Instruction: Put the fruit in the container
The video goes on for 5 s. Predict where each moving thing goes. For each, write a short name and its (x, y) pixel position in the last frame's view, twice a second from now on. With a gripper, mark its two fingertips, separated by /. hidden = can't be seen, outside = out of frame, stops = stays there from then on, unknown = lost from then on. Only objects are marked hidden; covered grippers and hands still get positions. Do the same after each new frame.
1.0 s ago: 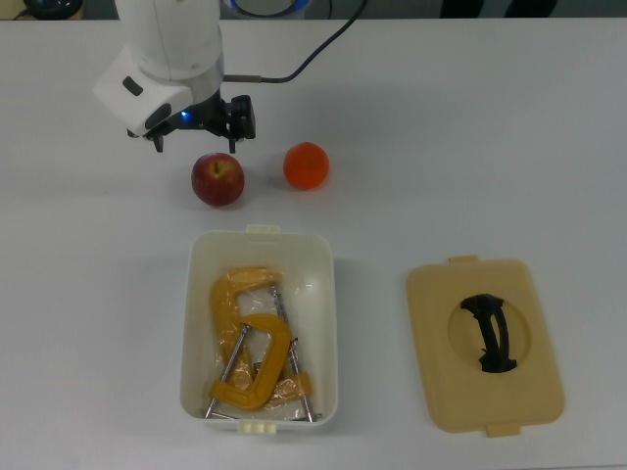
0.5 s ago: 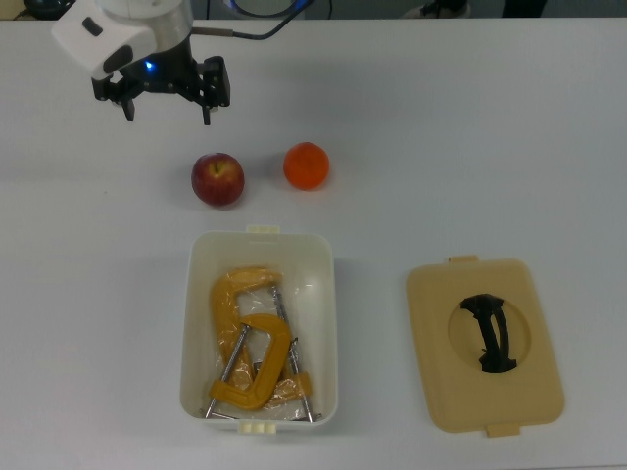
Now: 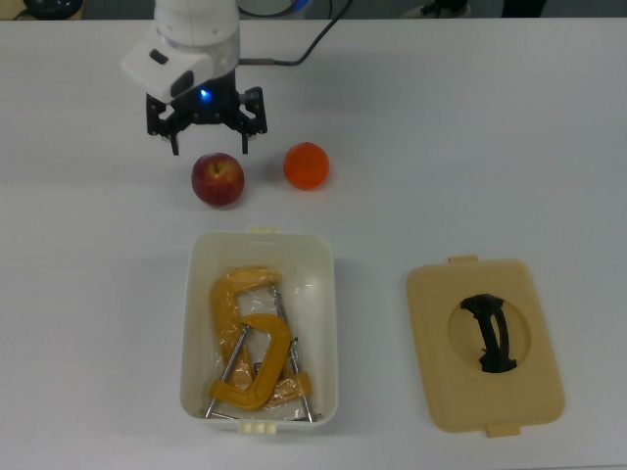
red apple: (218, 179) (218, 179) (218, 178) (218, 176) (217, 209) (224, 261) (225, 320) (224, 348) (233, 353) (242, 356) (237, 362)
gripper: (179, 151)/(242, 150) (193, 172)/(251, 169) (191, 184)/(244, 179) (189, 184)/(241, 180) (188, 194)/(251, 194) (196, 247)/(259, 251) (201, 202)/(269, 205) (238, 162)/(300, 157) (267, 157)/(321, 147) (277, 159)/(328, 147) (283, 167)/(327, 155)

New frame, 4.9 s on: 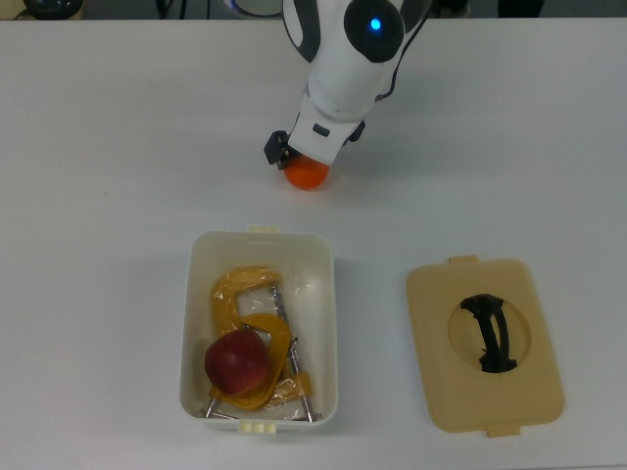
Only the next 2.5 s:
orange: (306, 165) (311, 170) (269, 190) (243, 263) (222, 302) (222, 302)
gripper: (283, 165)/(331, 152) (287, 173)/(328, 162) (246, 189)/(300, 184) (219, 249)/(284, 249) (205, 206)/(273, 207) (186, 176)/(253, 174)

